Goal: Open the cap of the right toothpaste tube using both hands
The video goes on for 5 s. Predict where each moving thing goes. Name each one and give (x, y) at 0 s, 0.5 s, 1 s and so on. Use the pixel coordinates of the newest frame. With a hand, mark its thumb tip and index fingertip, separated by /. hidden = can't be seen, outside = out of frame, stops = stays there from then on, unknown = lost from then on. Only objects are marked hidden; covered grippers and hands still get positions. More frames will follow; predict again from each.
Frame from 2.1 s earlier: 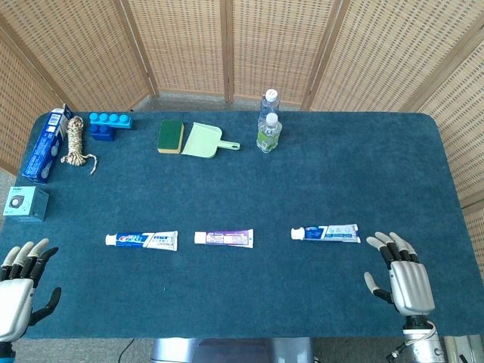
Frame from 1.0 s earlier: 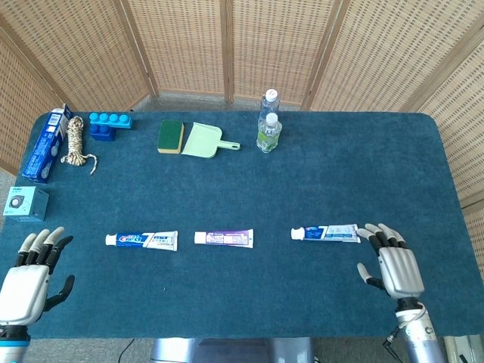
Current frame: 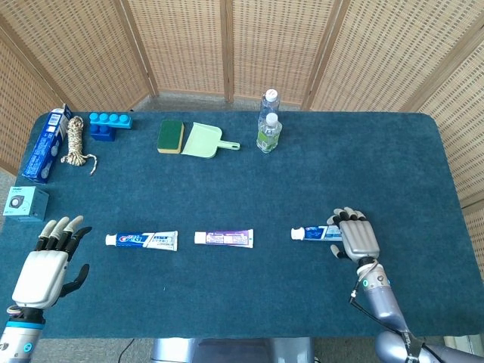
blue and white toothpaste tube: (326, 234) (326, 234) (326, 234) (324, 233) (312, 231) (301, 238) (288, 252) (275, 259) (263, 258) (252, 262) (249, 262)
left robot hand: (87, 265)/(91, 228) (84, 265)/(88, 228) (79, 265)/(82, 228) (80, 265)/(82, 227) (72, 268)/(73, 230) (89, 264)/(94, 228) (122, 252)/(134, 221) (165, 246)/(180, 219) (188, 253)/(203, 227) (205, 257)/(220, 233) (214, 260)/(227, 239)
right robot hand: (333, 246)/(328, 222) (333, 245)/(329, 222) (335, 244)/(331, 223) (335, 242)/(332, 223) (321, 239)/(321, 225) (311, 248)/(312, 233) (298, 262)/(300, 245) (285, 270)/(287, 253) (274, 269)/(275, 252) (264, 272)/(265, 255) (260, 272)/(261, 256)

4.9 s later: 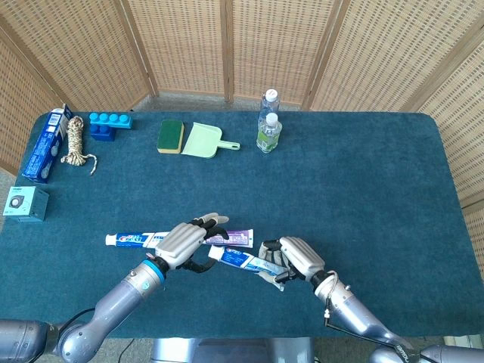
blue and white toothpaste tube: (248, 262) (250, 260) (252, 260) (253, 260) (254, 258) (256, 257) (258, 253) (258, 244) (267, 231) (299, 221) (316, 227)
left robot hand: (214, 260)/(228, 238) (213, 261)/(225, 242) (215, 256)/(226, 243) (214, 256)/(225, 244) (214, 255)/(223, 242) (211, 252)/(216, 247) (209, 255)/(215, 249) (209, 256)/(214, 248) (199, 243)/(208, 231) (142, 235)/(151, 219) (83, 247)/(90, 228)
right robot hand: (259, 273)/(260, 256) (262, 270)/(263, 253) (262, 271)/(264, 254) (264, 271)/(265, 254) (265, 268)/(267, 252) (268, 265)/(270, 250) (271, 259)/(272, 245) (269, 247)/(271, 235) (278, 238)/(282, 226) (309, 229)/(314, 217) (327, 232)/(330, 220)

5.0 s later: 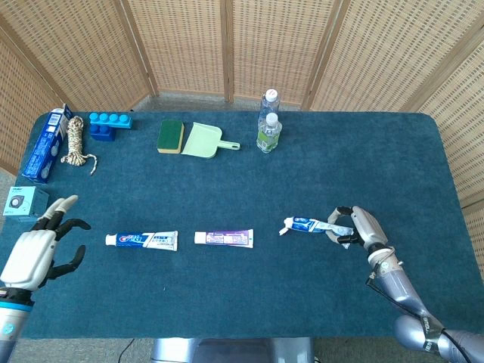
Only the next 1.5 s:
left robot hand: (83, 247)/(90, 228) (62, 250)/(66, 225) (38, 261)/(39, 232) (21, 271)/(20, 241)
right robot hand: (327, 232)/(330, 220) (331, 227)/(337, 196) (344, 240)/(353, 200) (355, 259)/(362, 217)

